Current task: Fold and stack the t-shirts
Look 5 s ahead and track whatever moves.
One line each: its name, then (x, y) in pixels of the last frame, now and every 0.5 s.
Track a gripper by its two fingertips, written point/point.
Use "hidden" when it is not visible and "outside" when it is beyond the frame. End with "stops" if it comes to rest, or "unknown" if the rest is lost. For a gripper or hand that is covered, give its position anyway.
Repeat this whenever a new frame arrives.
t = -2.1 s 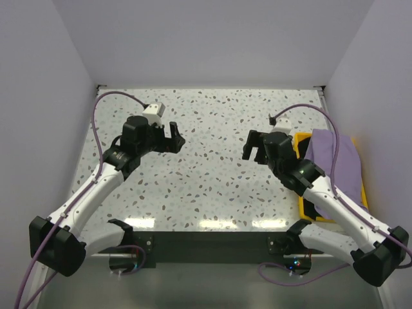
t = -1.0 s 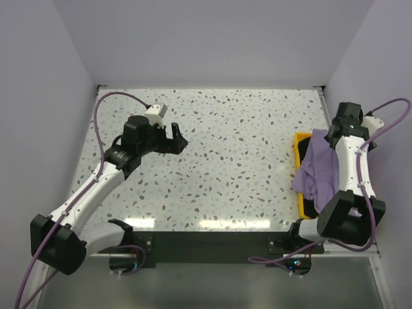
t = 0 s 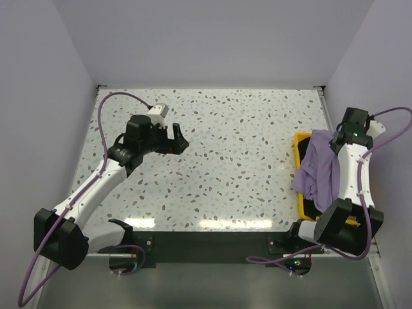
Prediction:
purple t-shirt: (328, 173) (281, 152) (219, 137) (221, 156) (223, 156) (223, 156) (222, 151) (219, 141) (213, 119) (211, 101) (210, 133)
robot's left gripper: (169, 141)/(188, 144) (166, 140)/(185, 141) (148, 130)/(169, 127) (159, 152)/(176, 148) (167, 161)/(179, 156) (169, 148)/(179, 144) (171, 137)/(171, 137) (159, 117)/(160, 117) (152, 82)/(153, 82) (142, 81)/(149, 79) (144, 152)/(158, 145)
robot's right gripper: (339, 151)/(339, 151) (298, 104)/(298, 104) (239, 108)/(240, 108) (237, 145)/(250, 146) (217, 172)/(229, 172) (222, 174)/(226, 174) (235, 159)/(235, 159) (258, 136)/(258, 136) (263, 76)/(263, 76) (274, 100)/(274, 100) (255, 155)/(255, 155)

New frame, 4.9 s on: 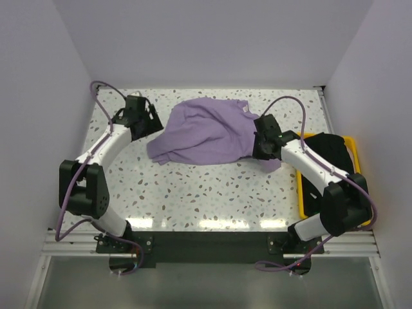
purple t-shirt: (210, 133) (210, 133) (210, 133) (210, 133) (204, 127) (208, 137) (212, 145) (212, 145) (212, 144) (205, 135) (226, 142)
robot's left gripper: (144, 134)/(160, 128) (146, 164)/(157, 157) (152, 162)/(158, 159) (155, 146)/(155, 146) (137, 104)/(137, 104) (139, 159)/(139, 159) (131, 158)/(131, 158) (124, 156)/(124, 156) (126, 155)/(126, 155) (124, 144)/(124, 144) (93, 105)/(93, 105)
robot's right gripper: (257, 156)/(257, 156) (252, 152)/(252, 152) (251, 152)/(251, 152) (252, 153)/(252, 153) (258, 146)/(258, 146) (248, 179)/(252, 179) (257, 169)/(269, 173) (266, 160)/(277, 165) (269, 158)/(272, 159) (277, 137)/(277, 137) (323, 102)/(323, 102)

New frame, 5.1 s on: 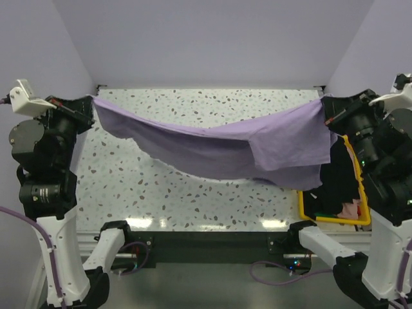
purple t-shirt: (232, 144) (204, 121) (202, 86) (209, 120) (210, 136) (210, 138) (210, 138) (210, 138) (209, 140) (207, 143) (205, 137)
robot's left gripper: (90, 95)/(90, 95) (116, 55)/(116, 55) (96, 19)/(96, 19) (126, 130)/(126, 130) (127, 160)/(127, 160) (126, 169)/(126, 169) (125, 169)/(125, 169) (125, 170)/(125, 170) (122, 171)/(122, 171) (119, 174)/(119, 174) (124, 154)/(124, 154)
robot's right gripper: (324, 95)/(324, 95) (272, 56)/(272, 56) (282, 32)/(282, 32) (264, 143)/(264, 143) (265, 169)/(270, 172) (267, 183)/(278, 189) (262, 196)/(272, 201) (263, 201)/(267, 203) (266, 199)/(266, 199) (266, 204)/(266, 204) (258, 170)/(258, 170)

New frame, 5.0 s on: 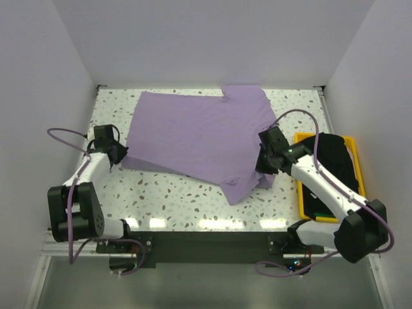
purple t-shirt: (205, 137) (205, 130) (204, 127) stops
robot's left gripper: (124, 153)/(124, 153) (127, 136)/(127, 136) (127, 127)/(127, 127) (128, 126)/(128, 126) (130, 125)/(130, 125) (132, 126)/(132, 126) (125, 126)/(134, 117) (119, 139)/(128, 129) (121, 142)/(130, 133) stops
robot's right gripper: (258, 170)/(258, 170) (258, 145)/(258, 145) (258, 132)/(258, 132) (262, 119)/(262, 119) (262, 116)/(262, 116) (260, 115)/(260, 115) (252, 108)/(261, 112) (234, 136)/(243, 139) (234, 139)/(243, 142) (236, 133)/(236, 133) (229, 117)/(229, 117)

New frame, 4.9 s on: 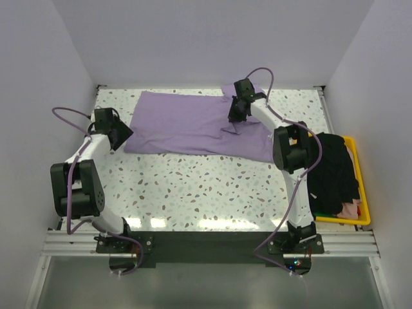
purple t-shirt: (204, 124) (204, 124) (204, 124) (204, 124) (204, 124) (204, 124) (204, 124) (203, 128) (201, 138) (199, 151) (198, 153)
robot's left gripper: (122, 143)/(131, 134) (122, 144)/(131, 135) (121, 145)/(130, 136) (124, 150)/(131, 143) (128, 153)/(133, 148) (129, 148)/(129, 148) (128, 147)/(128, 147) (122, 147)/(122, 147) (114, 163)/(114, 163) (105, 171)/(115, 161) (112, 122)/(122, 115)
robot's right gripper: (231, 120)/(231, 120) (222, 112)/(226, 113) (233, 122)/(239, 124) (245, 153)/(253, 155) (250, 158)/(261, 161) (257, 159)/(268, 163) (264, 159)/(267, 160) (271, 154)/(271, 154) (271, 172)/(271, 172) (269, 179)/(283, 186) (253, 118)/(265, 122)

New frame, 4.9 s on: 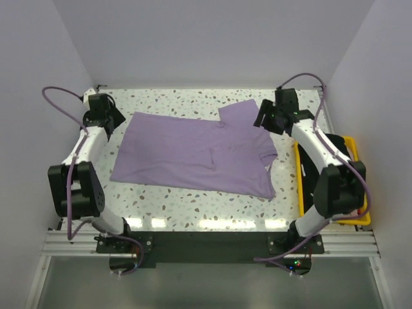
robot's left gripper: (110, 126)/(120, 118) (129, 116)/(139, 113) (130, 113)/(140, 110) (134, 112)/(138, 111) (136, 112)/(136, 112) (137, 111)/(137, 111) (136, 111)/(136, 111) (134, 108)/(134, 108) (131, 102)/(131, 102) (126, 109)/(126, 109) (120, 122)/(120, 122)
robot's right gripper: (255, 124)/(268, 129) (246, 106)/(256, 108) (244, 107)/(255, 109) (244, 106)/(255, 108) (247, 106)/(258, 107) (249, 106)/(258, 107) (252, 107)/(252, 107) (255, 93)/(255, 93) (259, 100)/(259, 100) (262, 115)/(262, 115) (262, 134)/(262, 134)

